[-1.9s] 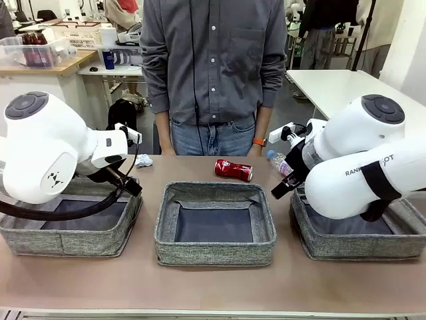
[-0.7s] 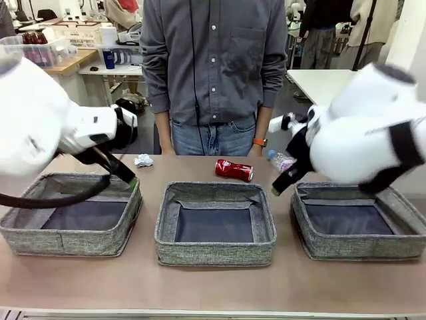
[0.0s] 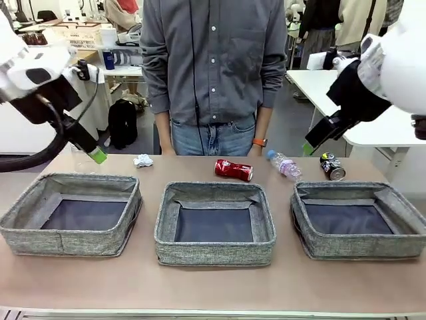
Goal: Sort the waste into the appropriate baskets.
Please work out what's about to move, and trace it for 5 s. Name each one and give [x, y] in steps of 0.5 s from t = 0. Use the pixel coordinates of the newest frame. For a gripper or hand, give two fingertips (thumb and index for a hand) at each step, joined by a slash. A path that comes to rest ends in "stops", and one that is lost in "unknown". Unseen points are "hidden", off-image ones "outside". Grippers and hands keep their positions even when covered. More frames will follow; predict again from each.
hand on the right: [246, 163]/[250, 173] [246, 163]/[250, 173] [249, 161]/[252, 169] [253, 137]/[256, 144] [259, 130]/[276, 144] stops
robot's left gripper: [100, 159]/[84, 146] [79, 132]/[86, 145] [70, 96]/[87, 130] [71, 102]/[81, 135] [27, 104]/[43, 139] [37, 105]/[52, 139] stops
robot's right gripper: [333, 135]/[307, 148] [349, 160]/[337, 143] [347, 133]/[360, 91] [342, 131]/[351, 91] [376, 152]/[373, 119] [373, 153]/[370, 120] [372, 155]/[368, 123] [335, 165]/[316, 160] [329, 160]/[310, 163] [318, 144]/[299, 152] [302, 150]/[285, 157]

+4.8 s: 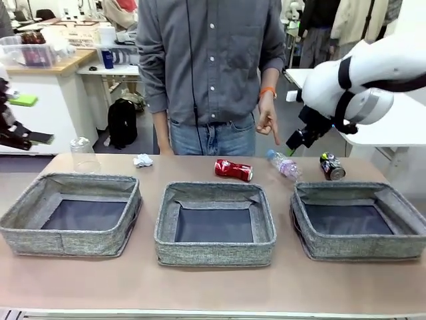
clear plastic bottle with blue cap: [285, 166] [285, 166] [285, 166] [286, 166] [292, 158] [307, 141] [334, 131] [344, 159] [321, 147] [242, 95] [225, 57]
hand on the left: [173, 164]/[168, 174] [173, 164]/[168, 174] [173, 164]/[168, 174] [173, 164]/[168, 174] [173, 164]/[168, 174] [172, 164]/[167, 174] [169, 164]/[164, 174] [162, 165]/[158, 175] stops
hand on the right: [258, 129]/[278, 145] [258, 129]/[277, 145] [258, 130]/[277, 146] [258, 130]/[277, 146] [253, 130]/[267, 144] [240, 131]/[243, 140] [250, 159]/[254, 168] [238, 163]/[242, 173] stops
robot's right gripper: [307, 146]/[289, 153] [301, 158]/[284, 164] [297, 162]/[280, 168] [294, 166]/[280, 171] [292, 166]/[285, 168] [301, 158]/[297, 159] [337, 135]/[330, 134] [346, 161]/[337, 160] [318, 148]/[311, 148] [244, 100]/[233, 98] [226, 60]/[213, 59]

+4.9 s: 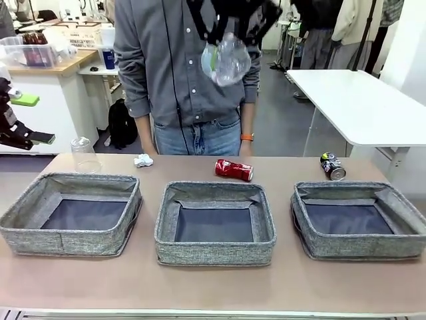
clear plastic bottle with blue cap: [226, 61] [222, 41] [220, 42] [220, 42] [220, 42] [220, 42] [220, 42] [221, 43] [242, 64] [306, 143] [349, 194]
hand on the left: [158, 166]/[154, 176] [164, 167]/[160, 177] [168, 167]/[164, 177] [170, 167]/[166, 177] [170, 167]/[166, 177] [173, 167]/[169, 177] stops
hand on the right: [238, 162]/[242, 172] [242, 163]/[245, 173] [245, 165]/[248, 175] [248, 165]/[251, 175] [250, 148]/[252, 155] [277, 121]/[280, 127] [289, 131]/[303, 142] [301, 142]/[327, 158] [308, 149]/[341, 167] stops
robot's right gripper: [228, 68]/[215, 67] [225, 51]/[213, 50] [223, 51]/[210, 51] [224, 51]/[211, 50] [224, 51]/[211, 50] [224, 51]/[211, 50] [224, 51]/[211, 50] [224, 51]/[211, 50] [248, 67]/[236, 67] [326, 153]/[316, 152] [354, 194]/[344, 194]

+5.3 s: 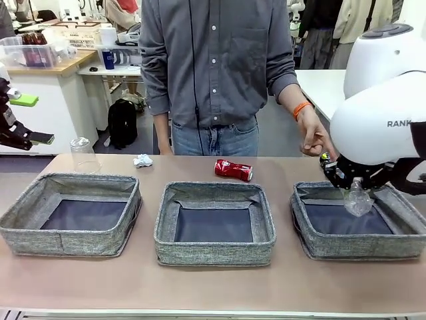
clear plastic bottle with blue cap: [357, 199] [354, 210] [345, 222] [338, 224] stops
hand on the left: [173, 166]/[169, 176] [173, 166]/[169, 176] [172, 165]/[168, 175] [170, 165]/[166, 175] [164, 166]/[160, 176] [162, 166]/[158, 176] [164, 166]/[160, 176] [171, 165]/[167, 175] [175, 160]/[168, 170] [169, 147]/[158, 159] [164, 135]/[148, 147]
hand on the right: [306, 147]/[338, 164] [306, 147]/[338, 163] [305, 146]/[337, 160] [296, 140]/[322, 156] [255, 152]/[264, 162] [241, 159]/[246, 168] [240, 163]/[244, 173] [246, 164]/[249, 174] stops
robot's right gripper: [360, 197]/[349, 197] [367, 199]/[347, 198] [372, 197]/[338, 193] [374, 196]/[332, 190] [319, 171]/[285, 148] [278, 148]/[263, 103] stops

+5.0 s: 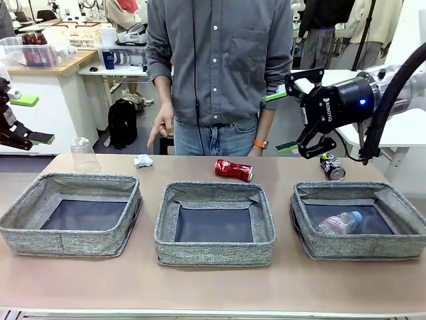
hand on the left: [164, 135]/[148, 147] [163, 134]/[147, 147] [163, 134]/[146, 147] [163, 134]/[147, 146] [163, 134]/[148, 145] [164, 134]/[150, 143] [166, 135]/[157, 136] [167, 135]/[158, 136] [167, 135]/[158, 136] [166, 135]/[156, 137] [165, 135]/[153, 138]
robot's left gripper: [37, 104]/[52, 139] [39, 107]/[52, 140] [99, 136]/[84, 147] [133, 148]/[114, 155] [133, 144]/[110, 152] [148, 147]/[122, 150] [154, 153]/[129, 155] [155, 158]/[131, 161] [158, 160]/[136, 163] [151, 163]/[141, 165] [147, 163]/[144, 163]

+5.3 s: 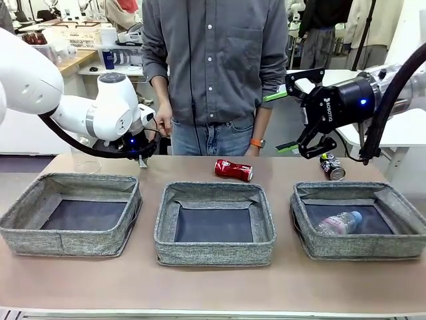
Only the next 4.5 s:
crumpled white paper: [143, 161] [121, 140] [97, 140] [94, 141] [155, 90] [212, 72] [217, 53] [215, 36] stops
hand on the left: [164, 135]/[151, 139] [164, 153]/[158, 157] [162, 159]/[156, 167] [160, 162]/[156, 172] [167, 163]/[163, 173] [179, 163]/[174, 173] stops
hand on the right: [244, 163]/[246, 173] [236, 162]/[238, 172] [234, 162]/[237, 172] [234, 161]/[237, 171] [238, 162]/[242, 172] [249, 163]/[252, 173] stops
robot's left gripper: [145, 162]/[142, 163] [127, 143]/[123, 144] [99, 142]/[95, 142] [101, 146]/[97, 146] [160, 93]/[154, 94] [224, 79]/[217, 81] [222, 53]/[215, 54] [221, 42]/[215, 43] stops
robot's right gripper: [276, 148]/[264, 102] [276, 148]/[265, 101] [276, 147]/[265, 101] [276, 148]/[265, 101] [295, 139]/[284, 92] [358, 143]/[361, 96] [350, 145]/[349, 98] stops

